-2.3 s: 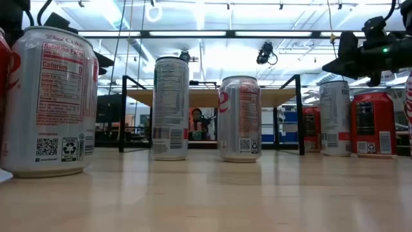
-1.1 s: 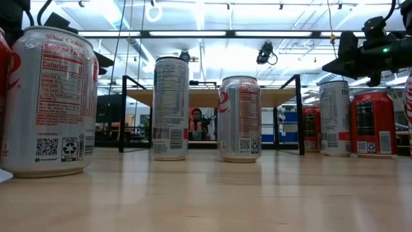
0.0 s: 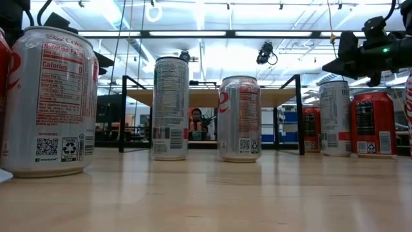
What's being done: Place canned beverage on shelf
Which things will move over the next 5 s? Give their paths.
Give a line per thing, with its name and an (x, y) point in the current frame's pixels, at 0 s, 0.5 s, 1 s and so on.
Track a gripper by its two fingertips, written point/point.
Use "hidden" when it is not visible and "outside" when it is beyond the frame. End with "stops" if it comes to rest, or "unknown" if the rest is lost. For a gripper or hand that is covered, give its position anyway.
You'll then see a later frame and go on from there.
robot's left gripper: (107, 70)/(113, 63) (107, 71)/(113, 54) (107, 62)/(112, 41) (107, 63)/(112, 41) (106, 64)/(112, 43) (111, 53)/(110, 27) (119, 43)/(114, 16) (127, 38)/(122, 11) (138, 40)/(130, 13) (153, 34)/(144, 8) (173, 41)/(157, 19)
robot's right gripper: (322, 69)/(322, 69) (322, 69)/(322, 69) (321, 58)/(321, 58) (318, 53)/(318, 53) (317, 51)/(317, 52) (320, 51)/(320, 52) (319, 49)/(319, 49) (319, 44)/(319, 45) (319, 30)/(318, 30) (315, 30)/(314, 38) (300, 37)/(302, 48)

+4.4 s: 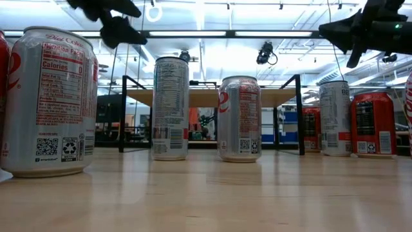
robot's left gripper: (147, 40)/(140, 15) (170, 38)/(157, 17) (177, 53)/(160, 37) (158, 62)/(141, 52) (151, 85)/(143, 85) (156, 84)/(153, 83) (154, 81)/(151, 81) (152, 81)/(149, 80) (138, 82)/(132, 81) (152, 79)/(153, 80) (150, 76)/(148, 76)
robot's right gripper: (317, 28)/(317, 32) (305, 34)/(306, 46) (283, 33)/(285, 42) (242, 32)/(245, 39) (204, 40)/(208, 46) (189, 63)/(194, 66) (185, 80)/(191, 82) (184, 81)/(191, 83) (185, 78)/(191, 79) (178, 66)/(183, 70) (183, 75)/(190, 77)

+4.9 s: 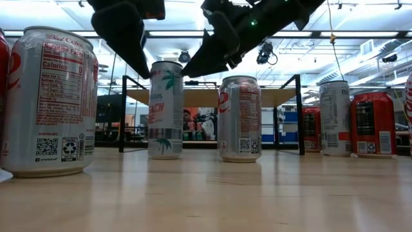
slim white Celsius can: (165, 110) (165, 110) (164, 110) (164, 110) (165, 110) (164, 109) (160, 99) (168, 54) (168, 49) (176, 62) (169, 67)
robot's left gripper: (150, 77)/(149, 77) (144, 77)/(139, 73) (146, 84)/(139, 78) (163, 73)/(155, 62) (172, 87)/(162, 81) (173, 89)/(165, 83) (170, 69)/(163, 61) (169, 39)/(163, 27) (170, 41)/(167, 31) (175, 53)/(174, 46) (169, 58)/(169, 52)
robot's right gripper: (182, 74)/(188, 76) (186, 79)/(191, 80) (185, 79)/(190, 81) (199, 71)/(203, 74) (207, 69)/(210, 72) (218, 66)/(220, 68) (223, 66)/(225, 68) (227, 67)/(228, 69) (228, 69)/(230, 71) (224, 68)/(226, 70) (228, 77)/(230, 79)

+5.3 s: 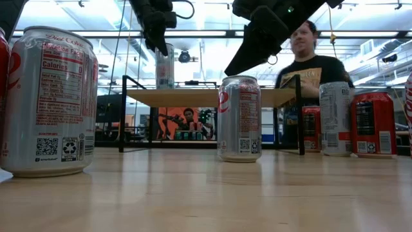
robot's left gripper: (166, 60)/(166, 55) (166, 66)/(167, 62) (167, 66)/(168, 61) (174, 48)/(176, 43) (186, 31)/(181, 19) (153, 37)/(136, 17) (119, 46)/(95, 32) (90, 60)/(63, 48) (92, 66)/(59, 53) (88, 77)/(52, 66) (75, 95)/(42, 90)
robot's right gripper: (225, 73)/(227, 75) (223, 71)/(225, 73) (222, 70)/(224, 73) (222, 69)/(224, 72) (239, 63)/(241, 64) (249, 47)/(250, 50) (241, 38)/(242, 43) (228, 41)/(229, 47) (225, 41)/(225, 46) (223, 38)/(224, 43) (222, 35)/(222, 41)

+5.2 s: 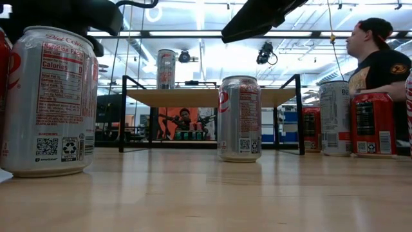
orange Fanta can: hidden (97, 116) (97, 116) (97, 116) (97, 117) (96, 117) (104, 117) (106, 118) (107, 118) (110, 118) (121, 117)
robot's left gripper: (74, 95)/(52, 91) (95, 96)/(99, 94) (109, 90)/(104, 84) (112, 87)/(74, 84) (112, 87)/(74, 84) (105, 96)/(79, 95) (101, 97)/(99, 95) (111, 94)/(99, 90) (115, 92)/(81, 93) (117, 95)/(94, 94) (126, 95)/(114, 93)
robot's right gripper: (222, 35)/(222, 41) (221, 34)/(222, 40) (221, 34)/(222, 40) (220, 33)/(221, 39) (220, 32)/(221, 38) (219, 33)/(221, 39) (218, 31)/(219, 37) (216, 32)/(217, 38) (217, 29)/(217, 36) stops

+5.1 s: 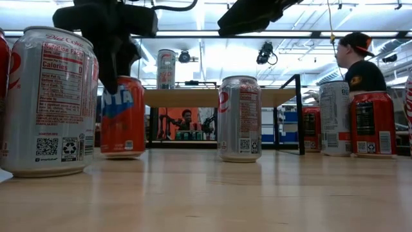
orange Fanta can: (123, 117) (149, 93) (175, 69) (189, 60) (187, 70) (192, 71) (194, 72) (194, 72) (194, 72) (192, 72) (191, 75)
robot's left gripper: (127, 95)/(116, 92) (152, 59)/(149, 49) (178, 40)/(178, 31) (187, 51)/(189, 47) (186, 59)/(188, 55) (190, 55)/(191, 54) (199, 19)/(201, 15) (185, 9)/outside (150, 38)/(144, 29) (130, 49)/(121, 42) (125, 60)/(117, 55)
robot's right gripper: (218, 25)/(219, 34) (236, 34)/(236, 40) (248, 44)/(248, 49) (256, 39)/(256, 44) (252, 35)/(252, 41) (251, 33)/(252, 40) (242, 39)/(244, 43) (231, 40)/(236, 43) (200, 65)/(210, 65) (192, 81)/(204, 81) (199, 84)/(210, 83)

